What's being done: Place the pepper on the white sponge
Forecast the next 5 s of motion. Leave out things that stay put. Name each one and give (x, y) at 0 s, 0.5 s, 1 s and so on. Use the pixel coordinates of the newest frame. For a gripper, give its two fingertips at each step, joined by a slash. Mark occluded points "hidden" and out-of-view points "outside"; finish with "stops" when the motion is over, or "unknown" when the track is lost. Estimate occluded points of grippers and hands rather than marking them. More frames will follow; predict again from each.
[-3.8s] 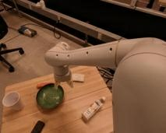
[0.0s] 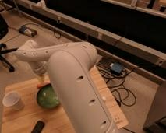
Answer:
robot's right gripper: (44, 85)/(53, 74) (45, 87)/(52, 76) (47, 88)/(53, 77) (42, 89)/(48, 77) (37, 89)/(43, 78) (38, 92)/(43, 82) (40, 90)/(42, 84) (38, 86)/(40, 81) (40, 85)/(43, 80) (46, 83)/(48, 79) (49, 84)/(51, 80)

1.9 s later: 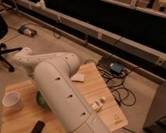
red pepper: hidden hidden hidden hidden hidden hidden hidden hidden hidden (66, 87) (72, 88)
robot's right gripper: (37, 89)/(43, 78) (37, 92)/(43, 81) (39, 91)/(43, 84) (38, 87)/(40, 82) (39, 85)/(41, 80) (45, 84)/(48, 79) (49, 82)/(50, 80) (54, 86)/(55, 83) (55, 86)/(55, 85) (63, 87)/(64, 86) (68, 85)/(68, 84)

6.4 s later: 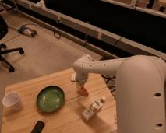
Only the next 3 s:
red pepper: (84, 91) (85, 90) (83, 85) (82, 81) (81, 76) (79, 73) (80, 74)
robot's right gripper: (80, 88)/(81, 87) (80, 86)/(81, 85) (79, 83)/(79, 82) (78, 79)/(78, 78) (77, 75)/(78, 74) (75, 76)/(77, 72) (73, 79)/(79, 69)

